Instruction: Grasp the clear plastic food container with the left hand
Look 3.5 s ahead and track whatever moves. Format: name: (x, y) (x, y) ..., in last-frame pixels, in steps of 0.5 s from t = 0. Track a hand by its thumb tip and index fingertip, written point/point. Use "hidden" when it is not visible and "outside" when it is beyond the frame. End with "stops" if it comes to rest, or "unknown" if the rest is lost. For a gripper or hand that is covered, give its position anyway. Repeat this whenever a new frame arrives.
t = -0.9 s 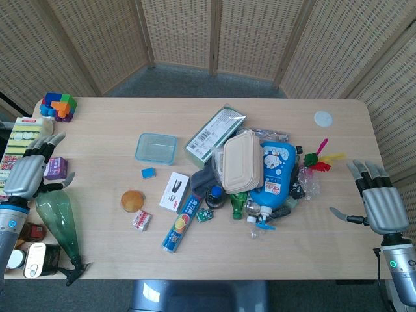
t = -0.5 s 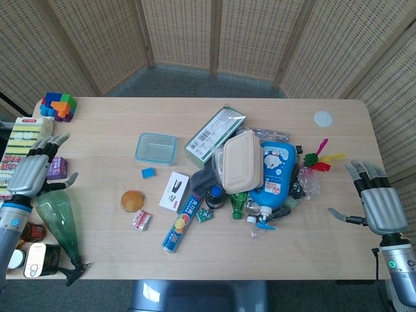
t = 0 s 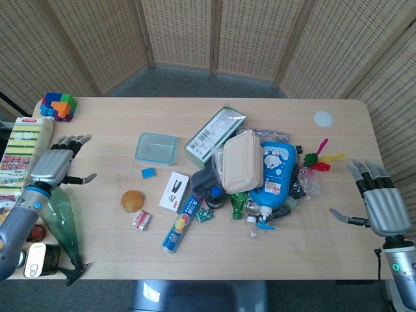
clear plastic food container with blue rim: (156, 149) (156, 149) (156, 149) (156, 149) (158, 149) (158, 150) (154, 141) (154, 125)
left robot hand: (96, 175)/(90, 136) (123, 169)/(124, 132) (143, 167)/(148, 132) (151, 165)/(156, 130) (157, 165)/(165, 131) (157, 165)/(166, 132) (154, 157)/(162, 122) (155, 144)/(164, 105)
right robot hand: (330, 209)/(348, 163) (340, 211)/(361, 164) (349, 213)/(372, 165) (354, 214)/(379, 167) (359, 216)/(386, 168) (360, 216)/(387, 168) (356, 216)/(383, 168) (353, 216)/(379, 168)

